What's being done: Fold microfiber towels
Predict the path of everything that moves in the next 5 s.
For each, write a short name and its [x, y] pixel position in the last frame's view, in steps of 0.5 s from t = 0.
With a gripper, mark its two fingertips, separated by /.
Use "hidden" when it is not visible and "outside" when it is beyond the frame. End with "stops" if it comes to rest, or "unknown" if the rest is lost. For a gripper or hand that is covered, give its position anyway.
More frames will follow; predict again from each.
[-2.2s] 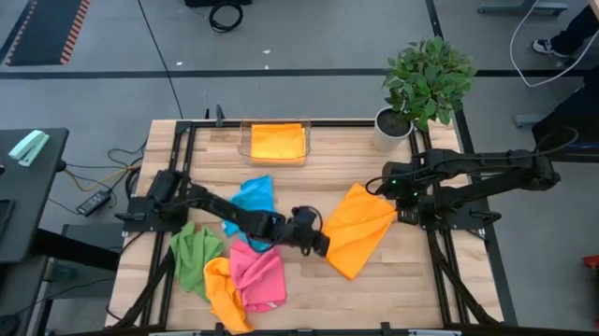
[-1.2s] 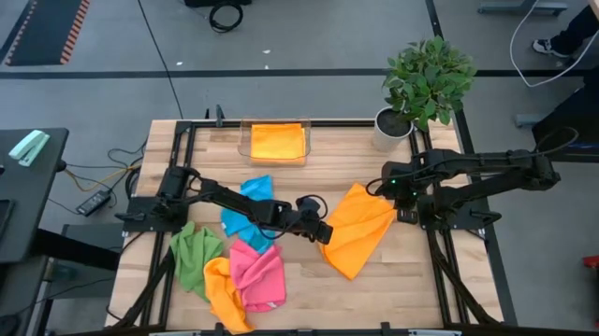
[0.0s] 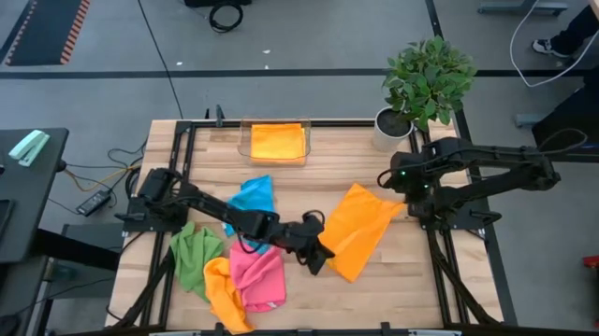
orange microfiber towel: [358, 231] [361, 234] [361, 246] [343, 190] [333, 160] [337, 218] [339, 251] [339, 243] stops
robot's left gripper: [334, 257]/[334, 257] [346, 264]/[346, 265] [358, 304]/[358, 304] [297, 178]/[297, 178] [307, 152]/[307, 152] [316, 276]/[317, 276] [305, 264]/[305, 265] [295, 234]/[295, 234] [295, 225]/[295, 225] [292, 219]/[294, 222] [299, 232]/[302, 236]
robot's right gripper: [406, 204]/[406, 204] [418, 213]/[418, 213] [422, 236]/[422, 236] [366, 163]/[366, 163] [380, 147]/[380, 147] [396, 263]/[396, 263] [392, 253]/[392, 253] [377, 216]/[377, 216] [375, 212]/[375, 212] [371, 205]/[372, 203] [368, 221]/[375, 212]

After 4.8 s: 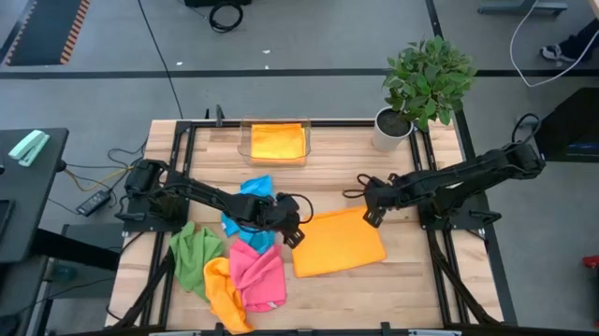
orange microfiber towel: [338, 242] [337, 241] [336, 241] [338, 236] [337, 234] [341, 239] [351, 238] stops
robot's left gripper: [292, 220]/[296, 225] [301, 231]/[302, 232] [300, 227]/[301, 228] [300, 244]/[301, 244] [306, 231]/[306, 231] [312, 249]/[312, 249] [339, 254]/[339, 254] [330, 262]/[326, 269] [328, 265]/[318, 274] [325, 270]/[316, 276] [325, 270]/[317, 276]
robot's right gripper: [369, 207]/[374, 200] [373, 235]/[374, 233] [372, 238]/[372, 238] [368, 197]/[368, 197] [375, 227]/[375, 227] [383, 219]/[383, 219] [377, 206]/[377, 206] [385, 257]/[385, 257] [386, 280]/[386, 273] [382, 293]/[377, 281] [378, 293]/[373, 281]

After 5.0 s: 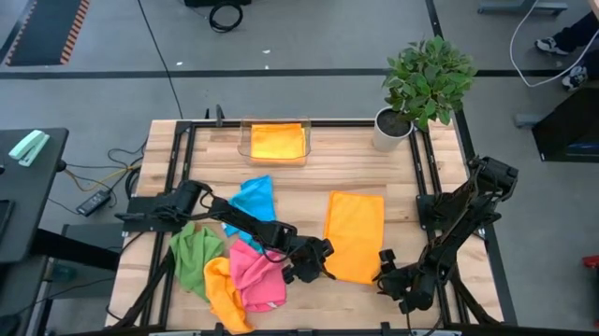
orange microfiber towel: [354, 237] [353, 237] [353, 238] [358, 239] [361, 236] [361, 233] [362, 230] [362, 226] stops
robot's left gripper: [325, 270]/[317, 276] [322, 270]/[320, 272] [322, 270]/[321, 271] [330, 268]/[330, 269] [334, 242]/[334, 242] [340, 212]/[340, 212] [342, 204]/[342, 204] [341, 194]/[344, 198] [344, 210]/[347, 214] [339, 229]/[340, 230] [339, 225]/[339, 226]
robot's right gripper: [378, 293]/[373, 281] [378, 292]/[374, 280] [378, 287]/[376, 280] [382, 290]/[382, 290] [392, 253]/[392, 253] [392, 231]/[392, 231] [394, 223]/[394, 223] [393, 218]/[395, 217] [387, 216]/[394, 213] [389, 223]/[389, 223] [386, 216]/[386, 216]

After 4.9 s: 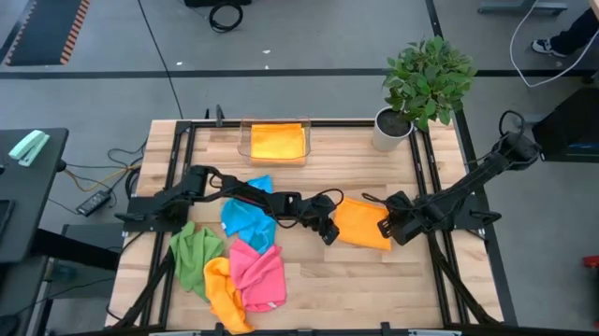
orange microfiber towel: [363, 224] [362, 223] [363, 223] [363, 223] [364, 224] [364, 225] [363, 226] [362, 227] [338, 204] [308, 175] [278, 147]
robot's left gripper: [338, 228]/[339, 228] [343, 224]/[343, 227] [342, 228]/[338, 239] [338, 225]/[332, 239] [337, 232]/[331, 245] [335, 231]/[330, 243] [333, 230]/[330, 237] [334, 228]/[334, 229] [309, 212]/[309, 213] [259, 161]/[259, 161] [252, 132]/[252, 132]
robot's right gripper: [388, 217]/[388, 217] [387, 234]/[387, 233] [397, 260]/[397, 253] [388, 260]/[386, 245] [385, 258]/[385, 243] [385, 255]/[385, 243] [383, 250]/[383, 245] [383, 251]/[383, 249] [363, 225]/[364, 222] [306, 168]/[307, 166] [301, 129]/[302, 127]

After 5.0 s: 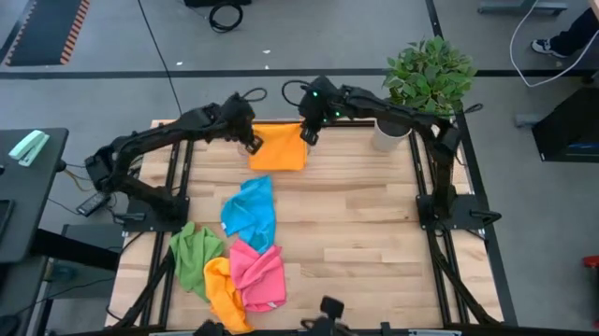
robot's left gripper: [252, 132]/[252, 132] [250, 128]/[251, 128] [251, 128]/[251, 128] [249, 126]/[251, 128] [247, 114]/[249, 116] [248, 114]/[248, 114] [246, 115]/[247, 115] [233, 170]/[234, 172] [223, 238]/[218, 252] [213, 262]/[215, 278] [221, 266]/[226, 279]
robot's right gripper: [301, 129]/[302, 127] [298, 124]/[298, 122] [299, 123]/[300, 121] [298, 122]/[302, 116] [287, 135]/[288, 134] [289, 148]/[289, 148] [293, 144]/[293, 144] [306, 171]/[306, 171] [330, 225]/[330, 225] [357, 249]/[357, 249] [359, 256]/[359, 256]

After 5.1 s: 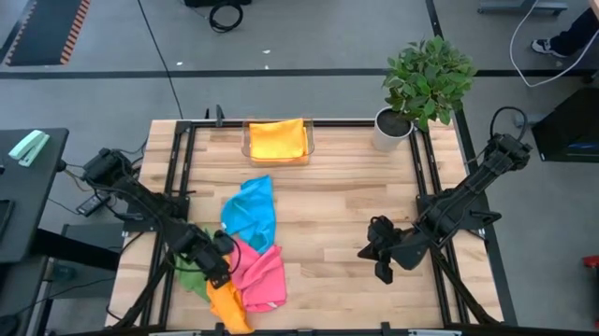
orange microfiber towel: [226, 295] [230, 269] [259, 229] [291, 228] [287, 232] [285, 213] [286, 216] [300, 221] [318, 222] [325, 224] [328, 221]
robot's left gripper: [218, 262]/[224, 274] [219, 256]/[219, 256] [256, 203]/[256, 204] [290, 202]/[291, 203] [287, 204]/[287, 205] [281, 203]/[282, 204] [281, 202]/[281, 203] [274, 208]/[275, 218] [284, 234]/[284, 249] [301, 240]/[302, 252] [308, 236]/[307, 246]
robot's right gripper: [359, 256]/[359, 256] [361, 259]/[361, 258] [352, 258]/[352, 257] [336, 238]/[337, 226] [299, 215]/[305, 201] [301, 207]/[309, 194] [308, 196]/[311, 192] [315, 203]/[315, 203] [347, 204]/[347, 204] [357, 196]/[357, 196] [362, 193]/[362, 193]

